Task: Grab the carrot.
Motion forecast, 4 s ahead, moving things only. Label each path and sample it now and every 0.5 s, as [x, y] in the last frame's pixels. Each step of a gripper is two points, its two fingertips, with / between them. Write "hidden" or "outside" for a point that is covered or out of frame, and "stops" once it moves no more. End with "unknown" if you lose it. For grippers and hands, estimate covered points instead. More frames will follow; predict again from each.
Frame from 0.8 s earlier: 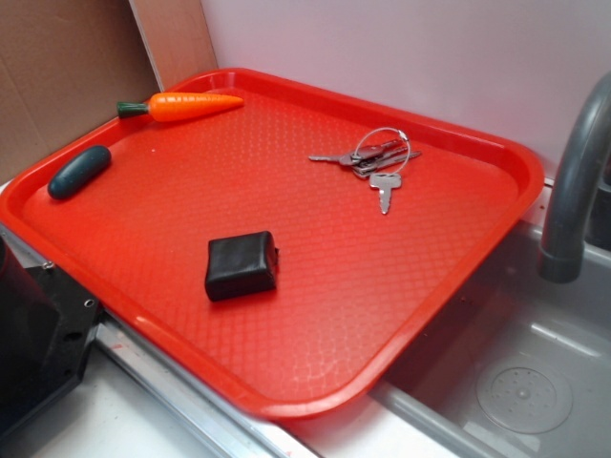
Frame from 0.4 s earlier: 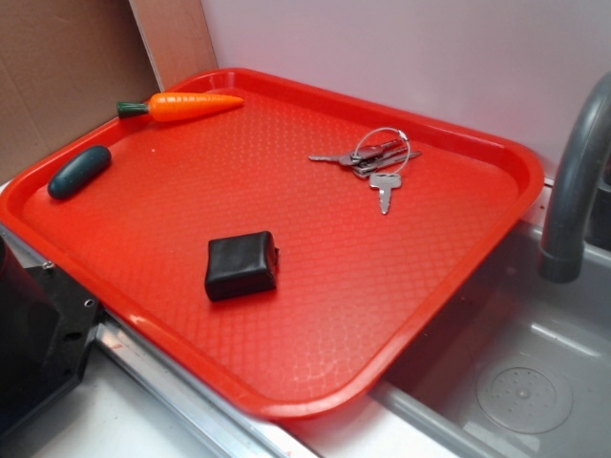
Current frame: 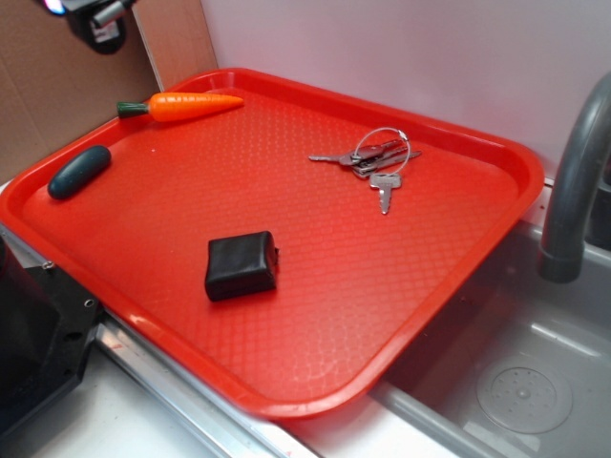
orange toy carrot: [180, 106] [180, 106] [180, 106] [179, 109] [176, 114] [168, 116] [160, 117] [119, 83] [53, 33]
robot's right gripper: [76, 12]/[115, 40] [148, 40]/[155, 81] [171, 75]/[170, 113] [176, 79]/[178, 116] [180, 94]/[184, 130] [183, 103]/[189, 127] [176, 97]/[184, 120] [142, 77]/[161, 96] [57, 46]/[80, 57]

